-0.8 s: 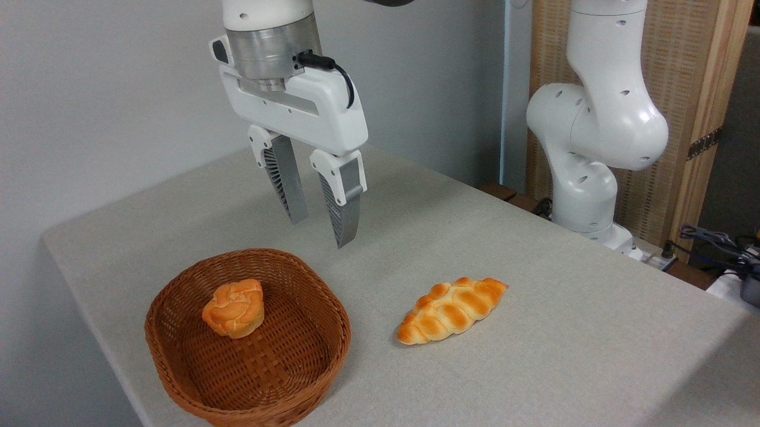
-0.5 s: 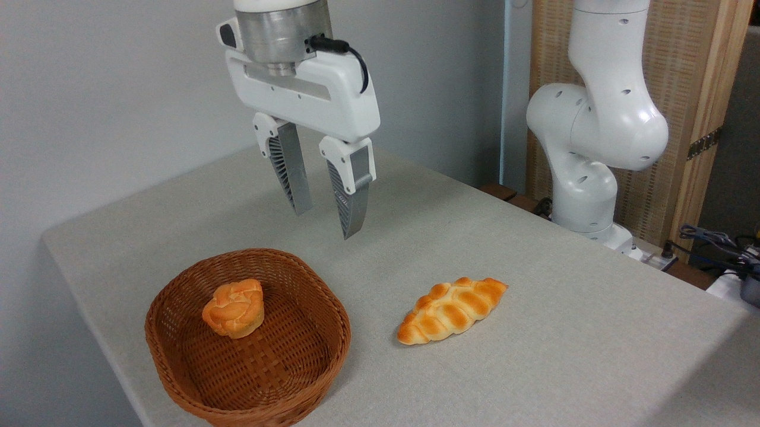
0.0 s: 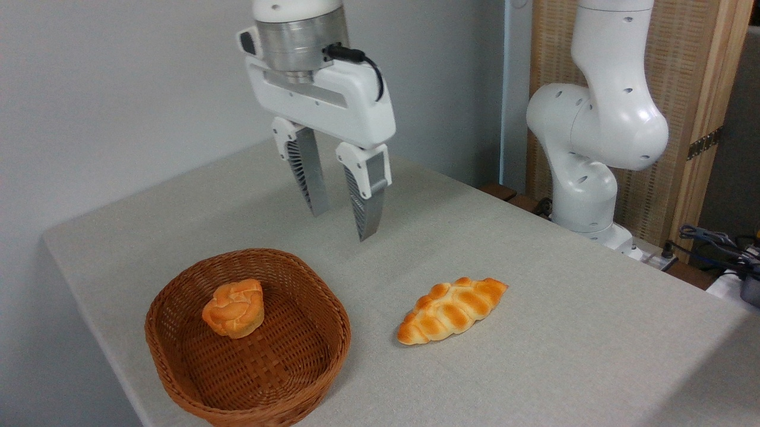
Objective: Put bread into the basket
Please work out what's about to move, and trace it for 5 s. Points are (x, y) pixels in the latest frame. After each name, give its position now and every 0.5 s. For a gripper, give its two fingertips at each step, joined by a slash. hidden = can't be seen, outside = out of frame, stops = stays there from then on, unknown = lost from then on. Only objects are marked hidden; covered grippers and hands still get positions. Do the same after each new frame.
long braided bread: (451, 310) (451, 309) (450, 309) (450, 308) (449, 308) (405, 307) (331, 304) (258, 302) (255, 327) (270, 360) (273, 366)
robot gripper: (319, 215)/(367, 238) (362, 242)/(409, 266) (405, 269)/(451, 293) (440, 292)/(483, 316) (442, 297)/(476, 316) (401, 297)/(429, 313) (330, 293)/(355, 309) (260, 290)/(282, 306) (244, 288)/(270, 312) (243, 286)/(274, 321) (250, 267)/(288, 300)

